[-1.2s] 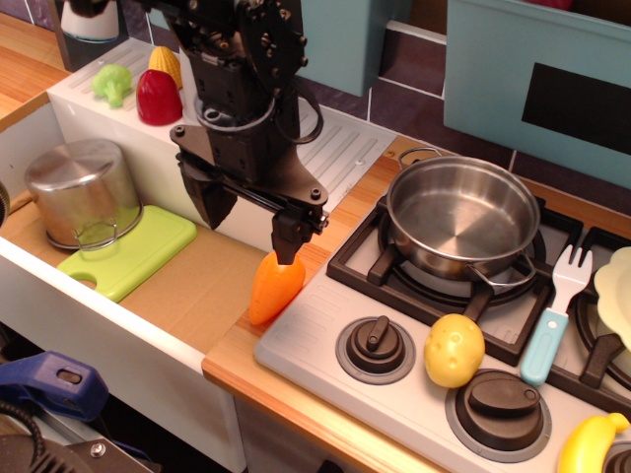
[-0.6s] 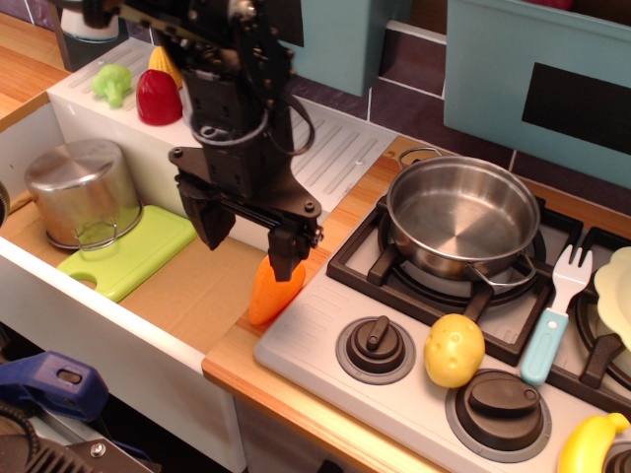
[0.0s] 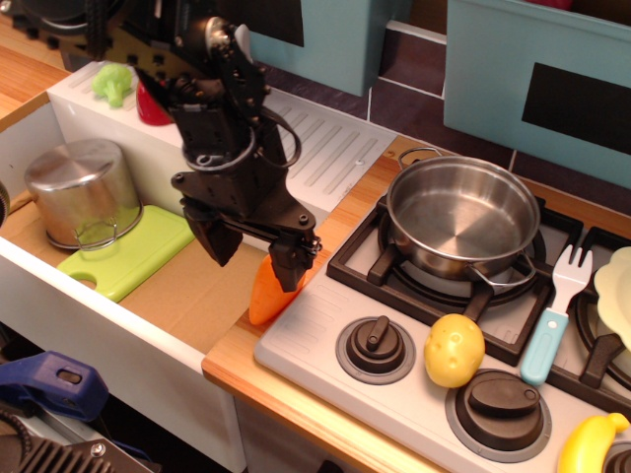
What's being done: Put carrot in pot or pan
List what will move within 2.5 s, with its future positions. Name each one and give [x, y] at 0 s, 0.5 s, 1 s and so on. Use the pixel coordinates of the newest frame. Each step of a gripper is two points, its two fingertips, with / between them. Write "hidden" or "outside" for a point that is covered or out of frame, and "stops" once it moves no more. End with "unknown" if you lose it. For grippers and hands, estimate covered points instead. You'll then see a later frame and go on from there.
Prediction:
orange toy carrot: [275, 286] [275, 286] [268, 285] [256, 273] [303, 208] [424, 160]
black robot gripper: [223, 265]/[289, 291] [236, 285]/[299, 306] [241, 283]/[295, 299] [231, 276]/[282, 292] [275, 212]/[332, 232] [389, 164]/[452, 188]

